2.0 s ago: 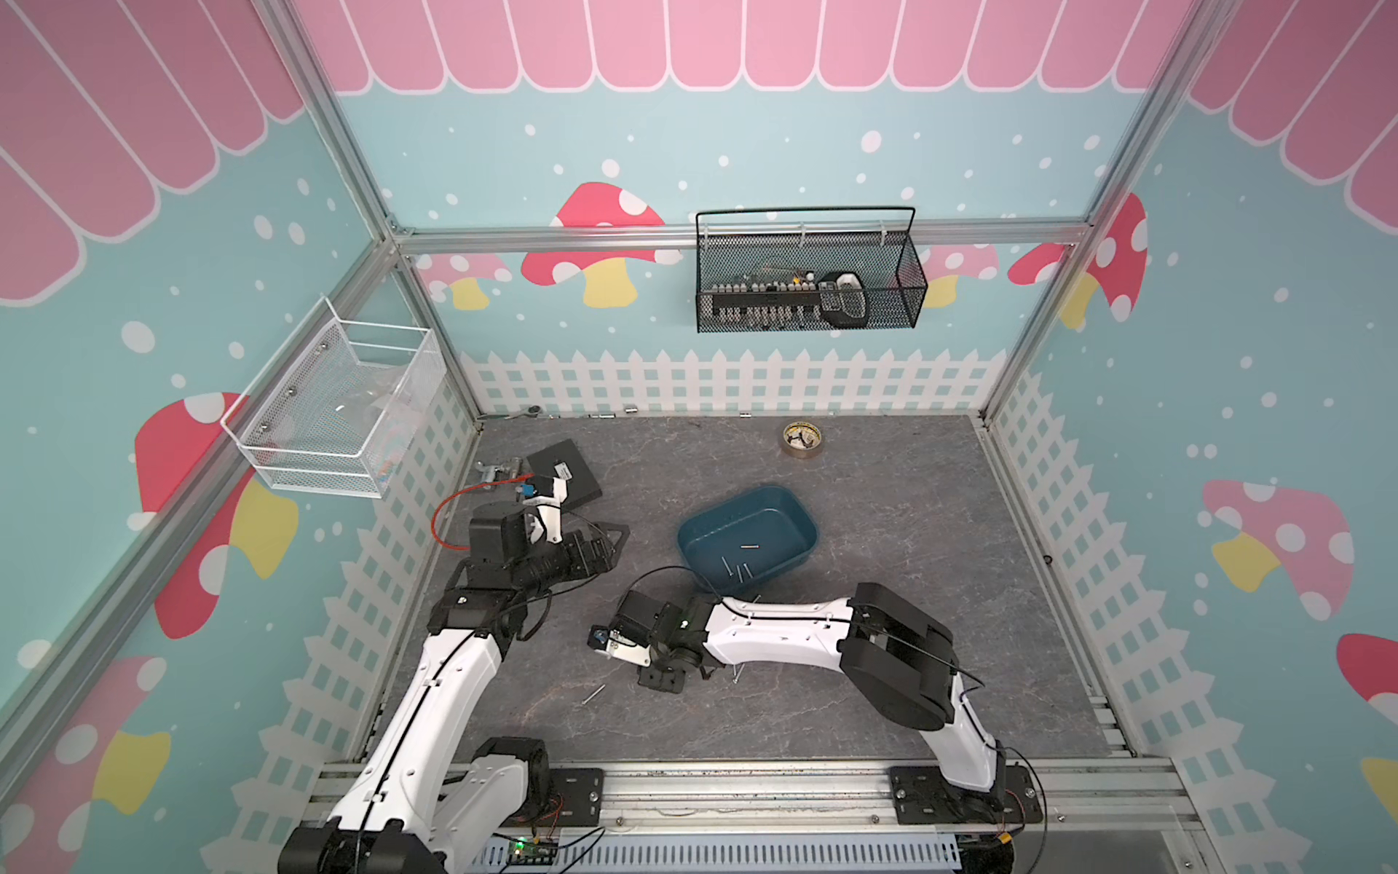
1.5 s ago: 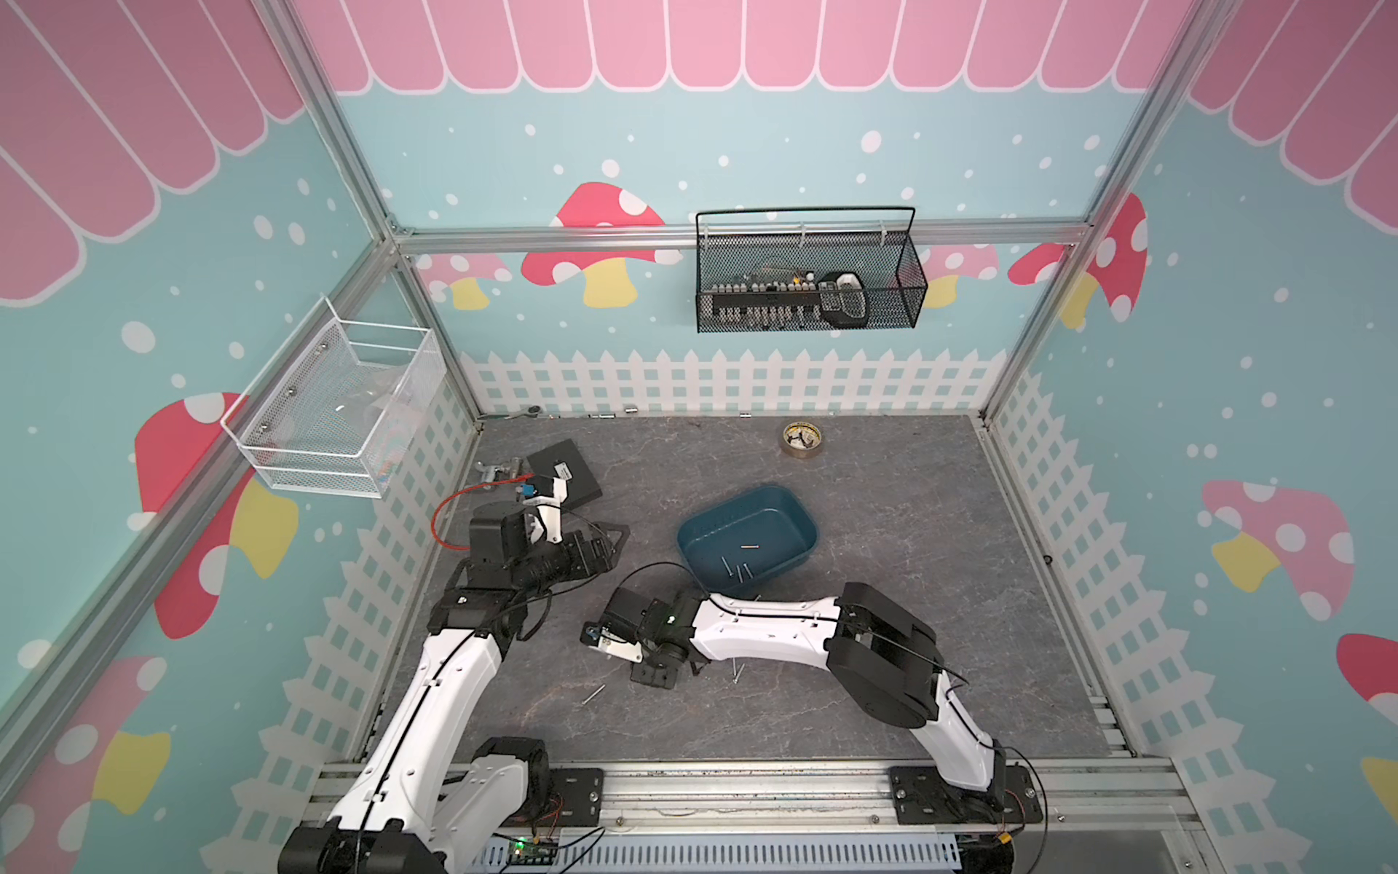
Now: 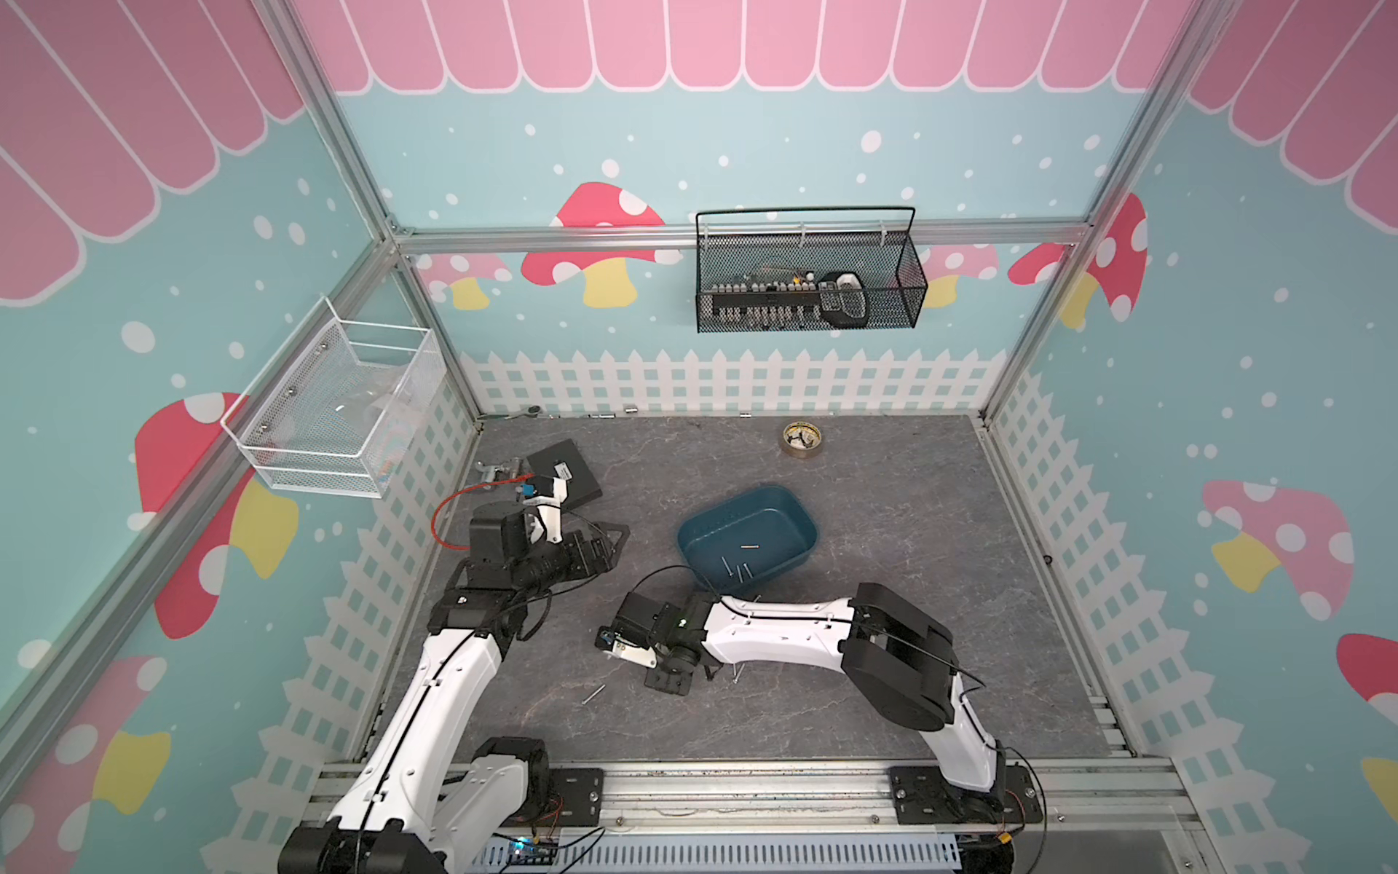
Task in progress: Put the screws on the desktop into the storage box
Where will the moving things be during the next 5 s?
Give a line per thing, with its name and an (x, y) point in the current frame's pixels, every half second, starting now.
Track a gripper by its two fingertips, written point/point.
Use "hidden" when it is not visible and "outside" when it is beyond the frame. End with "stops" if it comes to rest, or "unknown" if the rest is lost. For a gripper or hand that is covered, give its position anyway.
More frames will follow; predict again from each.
robot's right gripper: (665, 666)/(666, 663) (693, 659)/(693, 658) (705, 651)/(706, 648) (706, 659)/(710, 645) (705, 660)/(709, 646) (705, 661)/(708, 647) (699, 661)/(702, 648) (700, 661)/(702, 651) (705, 661)/(706, 658) (712, 624)/(713, 621) (738, 557)/(739, 555)

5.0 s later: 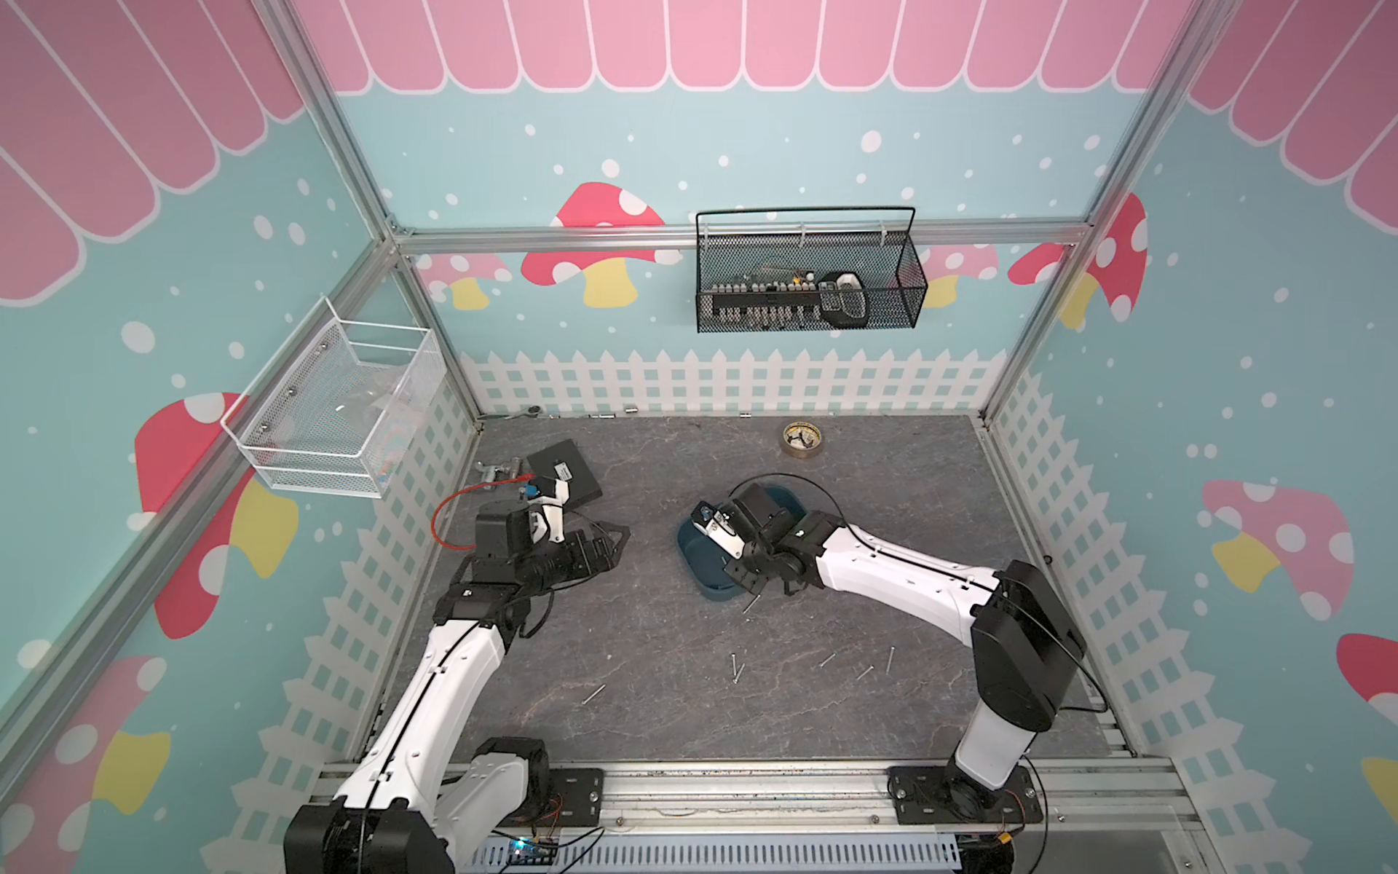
small silver screw: (592, 695) (592, 695) (592, 695) (592, 695) (592, 695) (592, 695) (592, 695) (592, 695) (608, 692) (624, 691) (627, 690)
robot's left gripper: (583, 543)/(627, 532) (586, 538)/(632, 526) (607, 573)/(661, 564) (594, 646)/(651, 636) (584, 682)/(637, 670) (591, 689)/(637, 680) (592, 694)/(636, 687) (600, 692)/(631, 687) (619, 686)/(644, 682) (659, 658)/(683, 654) (620, 681)/(649, 678)
robot's right gripper: (738, 557)/(739, 555) (736, 547)/(748, 531) (749, 588)/(786, 544) (765, 606)/(802, 563) stops

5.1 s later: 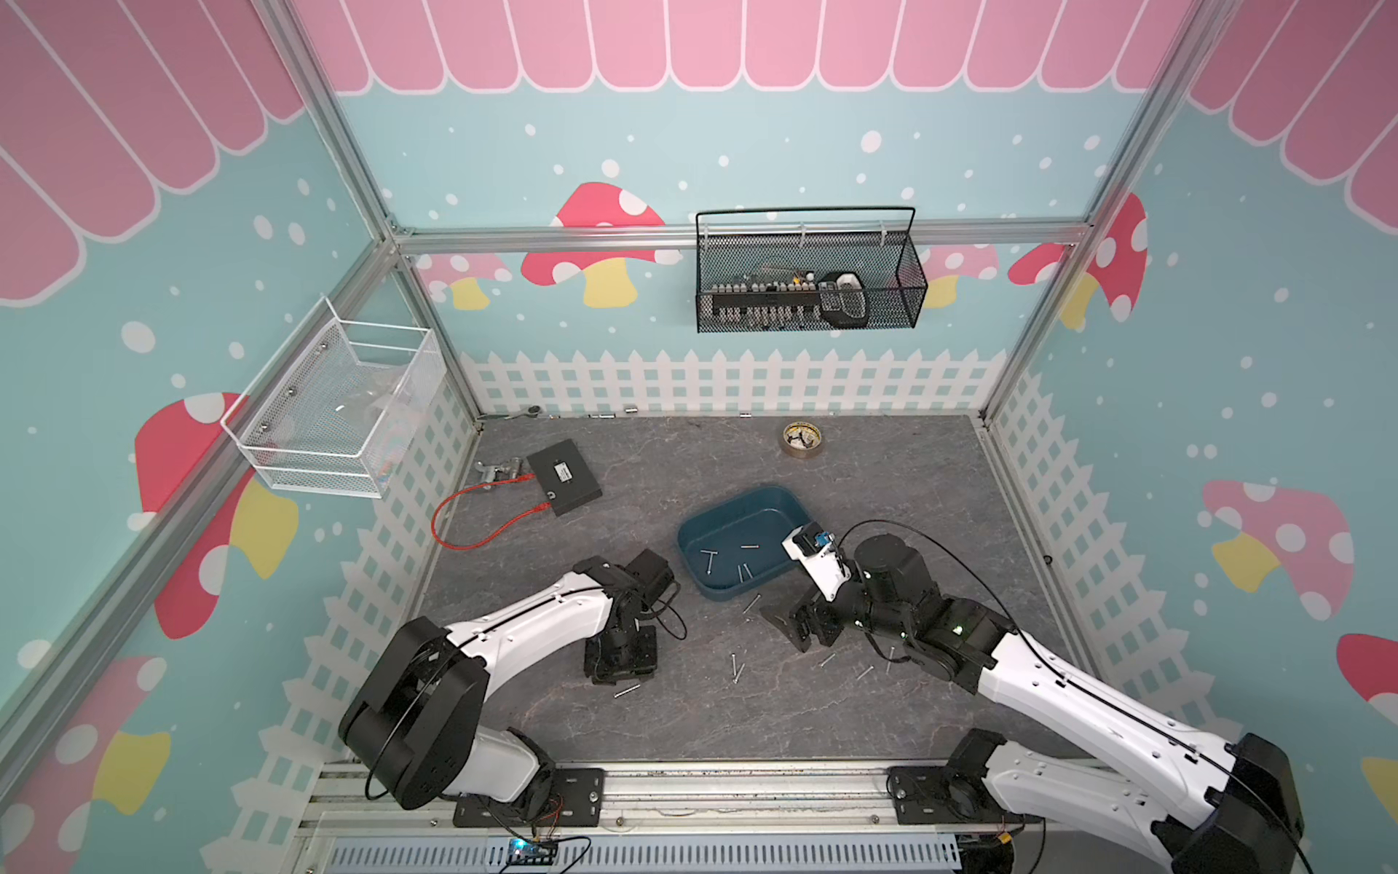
robot's left gripper: (615, 682)/(644, 679) (607, 695)/(636, 692) (611, 693)/(640, 691) (631, 686)/(656, 685) (667, 682)/(689, 681) (669, 673)/(691, 673) (670, 664)/(691, 667) (675, 665)/(697, 672) (675, 668)/(690, 674) (686, 671)/(691, 673) (697, 666)/(700, 667)
robot's right gripper: (762, 610)/(798, 569) (762, 610)/(798, 569) (762, 610)/(798, 569) (762, 611)/(798, 570) (762, 612)/(798, 571) (762, 612)/(798, 571) (764, 610)/(801, 570) (784, 600)/(829, 566) (801, 602)/(849, 573) stops

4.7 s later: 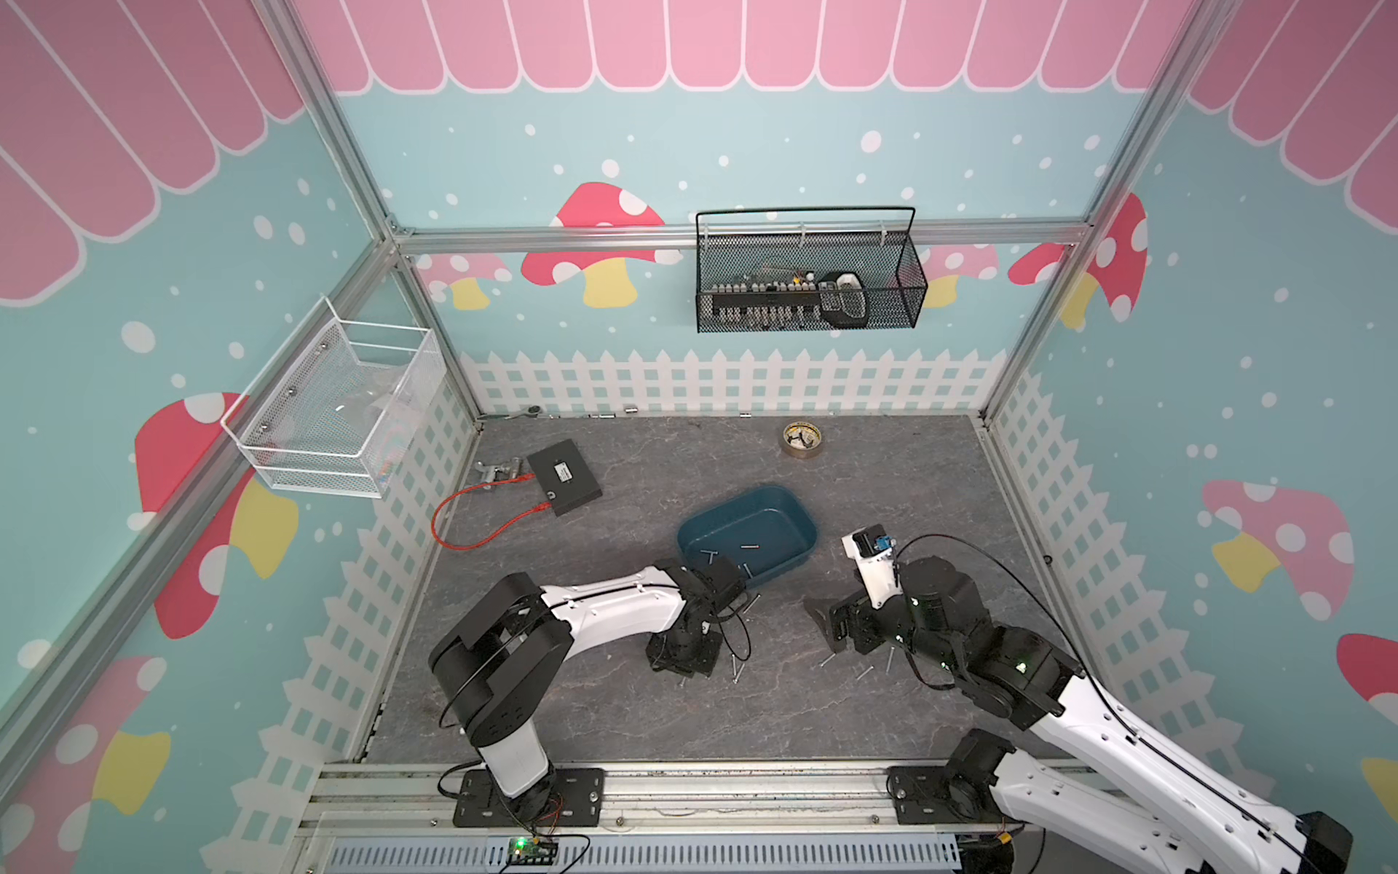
robot's left gripper: (687, 671)/(690, 672) (705, 662)/(707, 663) (738, 632)/(741, 632) (762, 583)/(764, 584) (762, 552)/(765, 552) (743, 542)/(767, 541) (724, 522)/(772, 525) (676, 564)/(725, 574) (673, 566)/(718, 576) stops
robot's right gripper: (806, 602)/(855, 575) (809, 600)/(859, 574) (811, 605)/(860, 580) (814, 606)/(864, 581) (812, 609)/(862, 583) (809, 610)/(858, 584) (808, 611)/(857, 585) (803, 622)/(853, 600) (814, 632)/(860, 626) (828, 649)/(859, 650) (831, 660)/(854, 662)

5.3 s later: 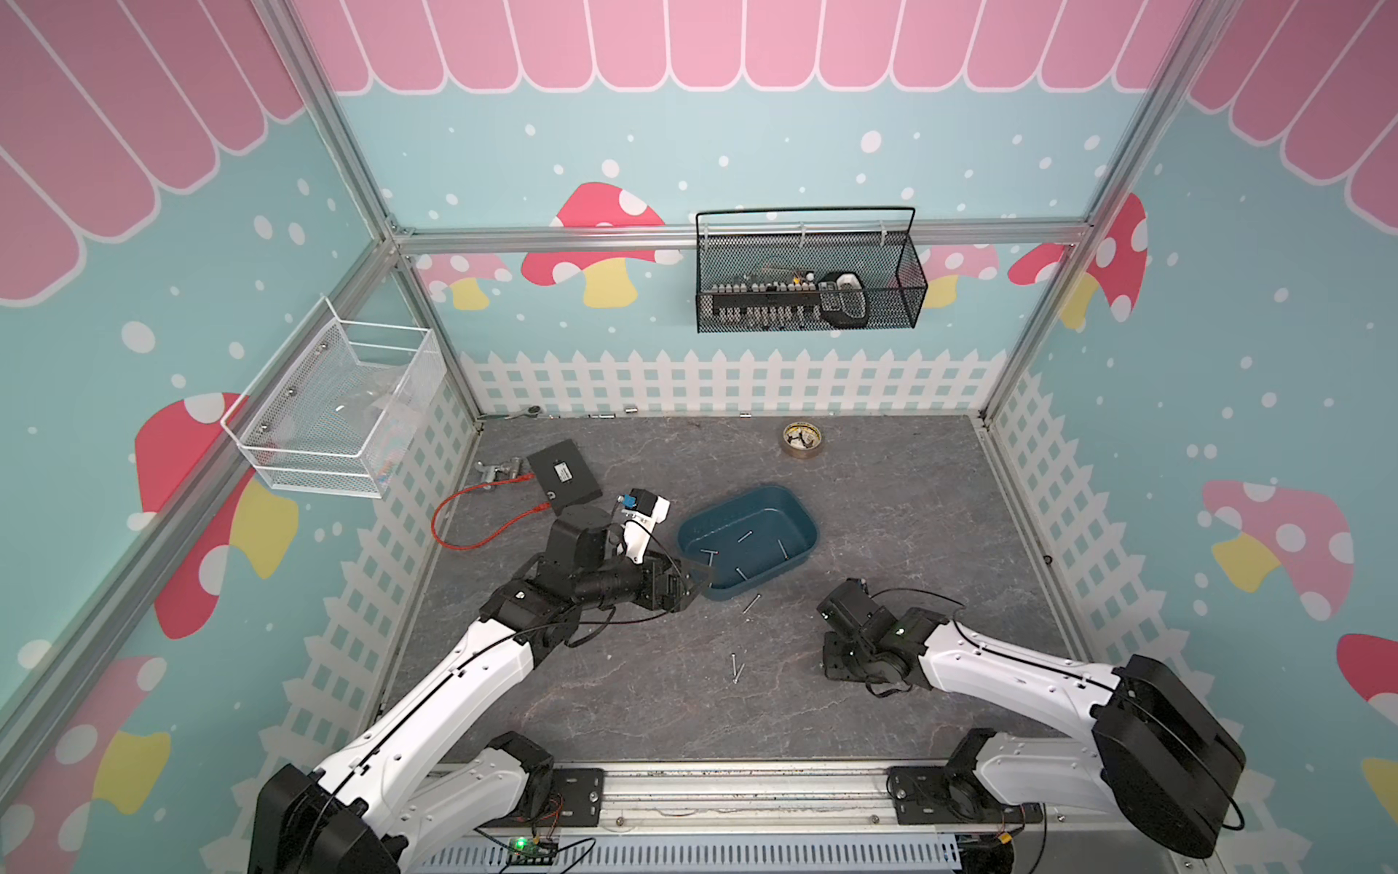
robot's right gripper: (826, 661)/(849, 663) (820, 656)/(842, 658) (804, 631)/(829, 629) (813, 629)/(835, 618) (816, 618)/(834, 608) (822, 614)/(838, 606) (827, 612)/(840, 607) (827, 610)/(833, 608) (830, 609)/(834, 608) (819, 562)/(822, 561) (829, 574)/(841, 570)

